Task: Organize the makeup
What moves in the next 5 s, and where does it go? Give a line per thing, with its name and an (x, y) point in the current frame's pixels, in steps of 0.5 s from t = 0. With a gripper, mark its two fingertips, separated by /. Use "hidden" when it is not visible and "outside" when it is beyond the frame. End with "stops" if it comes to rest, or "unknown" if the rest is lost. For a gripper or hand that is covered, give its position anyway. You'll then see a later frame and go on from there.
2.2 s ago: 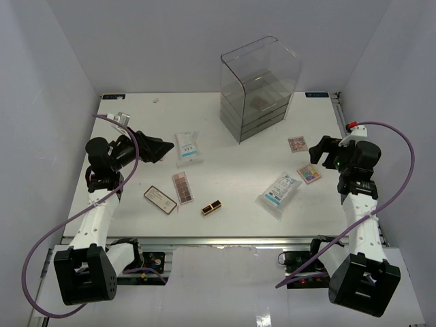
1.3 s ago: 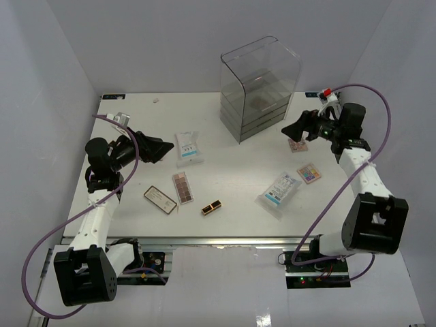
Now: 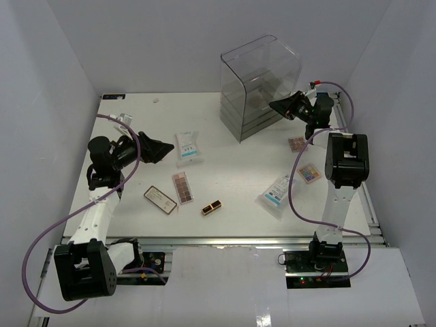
larger cotton pad packet with blue label: (279, 193) (279, 193) (279, 193) (279, 193) (279, 193) (279, 193) (279, 193) (279, 193) (279, 193) (277, 191) (277, 167)
robot's left gripper: (162, 142)/(173, 146) (164, 142)/(175, 146) (207, 137)/(218, 144) (237, 117)/(251, 122) (249, 107)/(261, 110) (256, 111)/(260, 111) (261, 105)/(261, 105) (257, 93)/(257, 93) (255, 90)/(255, 90) stops
robot's right gripper: (270, 103)/(271, 105) (276, 105)/(276, 106) (284, 105)/(284, 105) (285, 102)/(285, 102) (285, 103)/(285, 103) (285, 103)/(285, 103) (284, 119)/(286, 117) (288, 176)/(291, 154) (287, 206)/(280, 187) (283, 197)/(277, 186) (279, 173)/(278, 171)

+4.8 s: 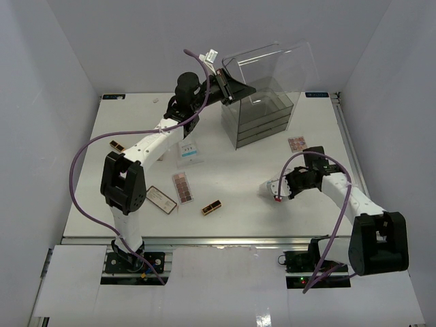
larger cotton pad packet with blue label: (277, 185) (277, 131) (264, 108) (266, 98) (263, 104) (261, 107) stops
robot's left gripper: (254, 89)/(254, 89) (254, 87)/(254, 86) (255, 80)/(255, 79) (253, 78)/(253, 78) (252, 78)/(252, 78) (252, 78)/(252, 78) (249, 81)/(249, 81) (244, 82)/(245, 81) (239, 89)/(241, 84) (238, 85)/(240, 81) (238, 83)/(240, 79)
robot's right gripper: (280, 184)/(279, 182) (280, 131)/(280, 130) (262, 110)/(263, 108) (264, 98)/(265, 95) (262, 112)/(268, 93) (265, 140)/(268, 120) (277, 131)/(281, 111) (283, 111)/(290, 91) (283, 107)/(291, 87) (282, 138)/(292, 117) (286, 141)/(297, 138)

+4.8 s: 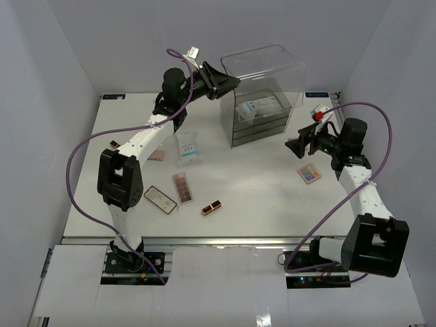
robot's left gripper: (238, 84)/(240, 80) (239, 82)/(240, 79) (239, 81)/(240, 77) (239, 81)/(240, 77) (238, 84)/(241, 76) (225, 82)/(230, 75) (187, 113)/(201, 107) (181, 147)/(198, 141) (179, 146)/(198, 143) (187, 143)/(194, 142) (190, 144)/(190, 144)
robot's right gripper: (285, 142)/(297, 131) (294, 129)/(301, 131) (296, 113)/(298, 117) (294, 100)/(295, 104) (296, 93)/(296, 97) (297, 91)/(297, 94) stops

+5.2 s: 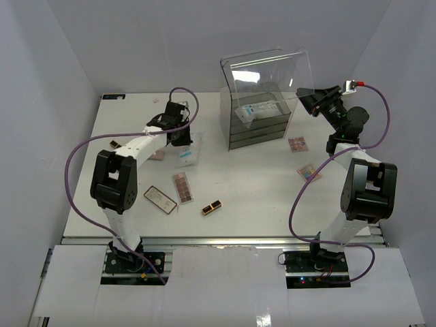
smaller cotton pad packet with blue label: (189, 149) (191, 163) (191, 163) (190, 163) (199, 159) (229, 164) (246, 144) (256, 128) (258, 120) (256, 111) (253, 108)
robot's left gripper: (189, 143)/(189, 143) (191, 143)/(191, 143) (188, 161)/(202, 163) (187, 156)/(198, 160) (194, 158)/(194, 158) (226, 166)/(226, 166) (250, 149)/(250, 149) (260, 126)/(260, 126) (263, 120)/(263, 120) (259, 112)/(259, 112) (256, 103)/(258, 105)

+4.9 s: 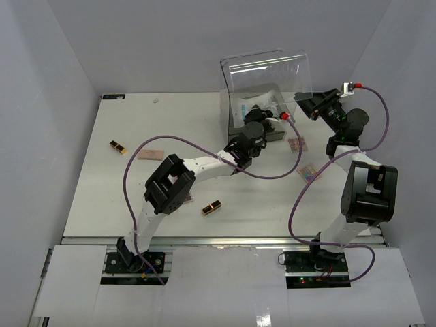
smaller cotton pad packet with blue label: (253, 108) (251, 111) (250, 111) (249, 112) (248, 110) (243, 111) stops
robot's left gripper: (256, 105)/(257, 107) (249, 101)/(259, 114) (254, 110)/(266, 126) (245, 138)/(256, 155) (215, 131)/(234, 146) (183, 144)/(199, 149) (182, 142)/(197, 147) stops
robot's right gripper: (296, 93)/(295, 96) (296, 93)/(295, 96) (295, 95)/(295, 98) (295, 96)/(294, 100) (293, 124)/(297, 128) (272, 141)/(278, 142) (262, 137)/(266, 141) (260, 131)/(261, 135) (261, 131)/(261, 132) (270, 146)/(270, 146) (270, 155)/(272, 158)

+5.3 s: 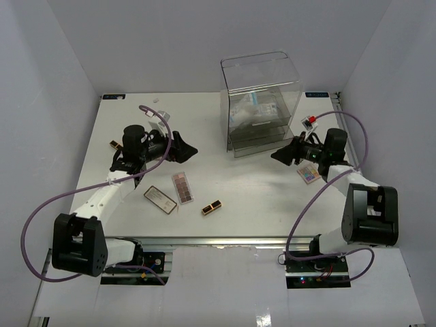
robot's left gripper: (183, 145)/(196, 150) (183, 158)/(197, 160) (207, 192)/(224, 200) (209, 199)/(221, 207) (213, 199)/(221, 205) (212, 201)/(219, 206) (221, 191)/(225, 195) (260, 149)/(263, 154) (270, 126)/(272, 131) (265, 124)/(269, 134) (255, 135)/(263, 148)
robot's right gripper: (271, 154)/(277, 151) (277, 180)/(282, 162) (273, 190)/(276, 172) (275, 188)/(279, 171) (276, 187)/(281, 170) (276, 187)/(281, 170) (278, 186)/(283, 169) (282, 184)/(288, 167) stops

